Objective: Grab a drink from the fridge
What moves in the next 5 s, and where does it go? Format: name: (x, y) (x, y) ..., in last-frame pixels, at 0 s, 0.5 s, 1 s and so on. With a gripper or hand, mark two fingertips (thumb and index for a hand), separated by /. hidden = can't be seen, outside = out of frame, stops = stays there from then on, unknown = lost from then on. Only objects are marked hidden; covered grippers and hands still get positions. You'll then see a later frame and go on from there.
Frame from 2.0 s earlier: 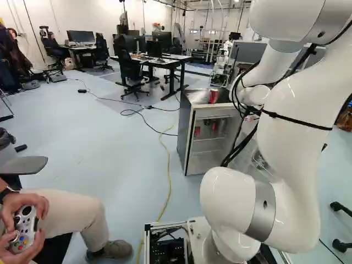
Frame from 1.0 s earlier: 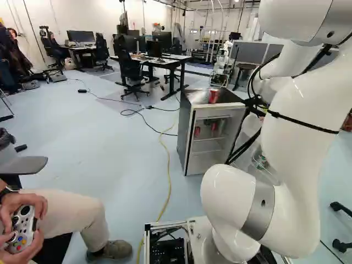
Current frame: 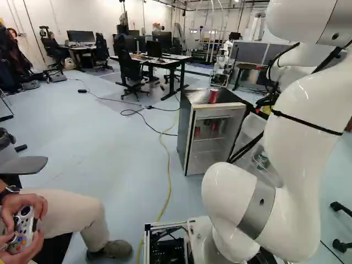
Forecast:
human hand on the left: (13, 235)/(41, 229) (17, 233)/(48, 228) (16, 233)/(45, 228) (16, 233)/(42, 229) (16, 233)/(42, 229) (16, 233)/(45, 229) (16, 232)/(47, 228) stops
human hand on the right: (10, 232)/(37, 217) (11, 230)/(37, 217) (12, 228)/(37, 217) (13, 226)/(37, 217) (14, 225)/(38, 217) (15, 226)/(40, 217) (15, 227)/(42, 216) (15, 225)/(41, 216) (14, 224)/(41, 216) stops
robot's right gripper: (258, 113)/(282, 125) (258, 116)/(281, 130) (265, 115)/(287, 130) (270, 113)/(292, 127) (272, 108)/(295, 121) (277, 107)/(299, 121) (280, 108)/(303, 122) (280, 114)/(301, 127) (276, 119)/(296, 133) (274, 121)/(295, 135) (272, 122)/(293, 137)

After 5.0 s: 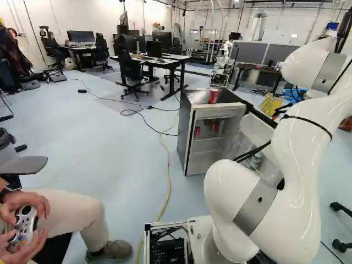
mini fridge door: (259, 153) (256, 154) (253, 154) (250, 155) (245, 156) (240, 156) (233, 156) (228, 154) (223, 153) (220, 150) (218, 149)
robot's right gripper: (272, 122)/(293, 137) (269, 124)/(290, 139) (267, 125)/(288, 140) (263, 125)/(284, 141) (258, 125)/(280, 141) (253, 126)/(274, 141) (247, 126)/(269, 141) (241, 126)/(262, 140) (233, 124)/(254, 138) (230, 125)/(251, 138) (233, 129)/(255, 142)

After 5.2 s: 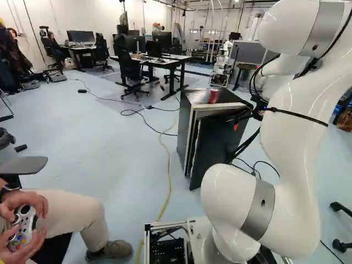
human hand on the right: (13, 219)/(39, 215) (16, 218)/(39, 216) stops
robot's right gripper: (235, 132)/(259, 144) (241, 136)/(267, 143) (240, 135)/(266, 135) (235, 131)/(258, 126) (233, 135)/(255, 130) (230, 137)/(251, 133) (226, 134)/(246, 130) (224, 132)/(243, 128) (222, 131)/(241, 126) (221, 130)/(239, 125) (219, 129)/(237, 124)

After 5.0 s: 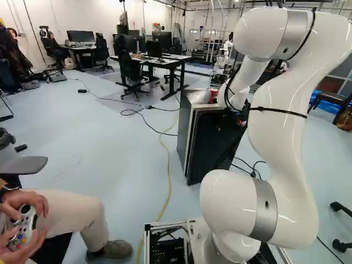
human hand on the right: (19, 218)/(40, 215) (18, 219)/(40, 215) (17, 219)/(40, 215) (17, 219)/(39, 215) (16, 219)/(39, 215) (13, 220)/(39, 215) (11, 220)/(39, 215) (11, 220)/(39, 215) (11, 221)/(38, 215) (13, 220)/(39, 215) (15, 219)/(40, 215)
robot's right gripper: (219, 129)/(237, 124) (217, 128)/(235, 123) (216, 128)/(233, 122) (214, 127)/(232, 121) (214, 126)/(231, 121) (213, 125)/(230, 119) (214, 128)/(232, 123) (214, 131)/(233, 126) (214, 132)/(234, 128) (212, 128)/(234, 127) (210, 120)/(231, 119)

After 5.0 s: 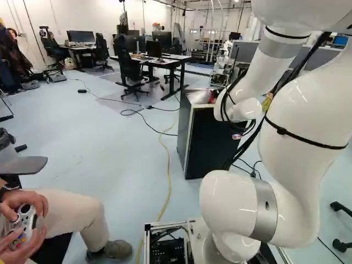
human hand on the left: (22, 230)/(45, 226) (21, 229)/(45, 226) (20, 229)/(45, 226) (19, 230)/(45, 226) (19, 229)/(46, 226) (18, 229)/(46, 226) (16, 229)/(46, 226) (15, 229)/(46, 226) (16, 232)/(46, 226) (18, 239)/(44, 226) (15, 236)/(43, 227)
robot's right gripper: (210, 120)/(231, 119) (210, 107)/(232, 107) (211, 106)/(233, 106) (210, 103)/(232, 104) (209, 101)/(230, 102) (207, 100)/(227, 101) (206, 99)/(226, 99) (204, 97)/(223, 97) (203, 96)/(221, 96) (203, 95)/(221, 95) (207, 94)/(215, 94)

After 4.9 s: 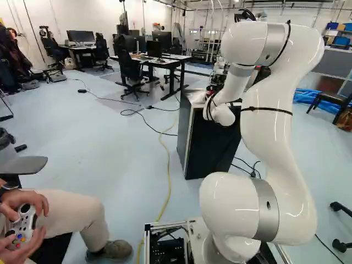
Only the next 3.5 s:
red soda can: (212, 95) (212, 94) (212, 91) (211, 90) (209, 90) (205, 92) (201, 97) (198, 104)
human hand on the left: (15, 236)/(43, 226) (17, 235)/(40, 227) (20, 235)/(41, 230) (25, 238)/(42, 235) (27, 241)/(39, 238) (28, 234)/(42, 232) (22, 231)/(36, 230) (11, 236)/(23, 236)
human hand on the right: (17, 219)/(39, 214) (16, 219)/(38, 214) (18, 217)/(42, 211) (19, 216)/(44, 207) (14, 218)/(30, 211) (22, 217)/(44, 204) (37, 217)/(58, 200) (49, 217)/(58, 203)
robot's right gripper: (206, 94)/(216, 95) (208, 93)/(215, 93) (209, 88)/(216, 88) (208, 88)/(215, 88) (206, 89)/(213, 89) (201, 91)/(209, 91) (195, 97)/(203, 97) (191, 106)/(200, 106)

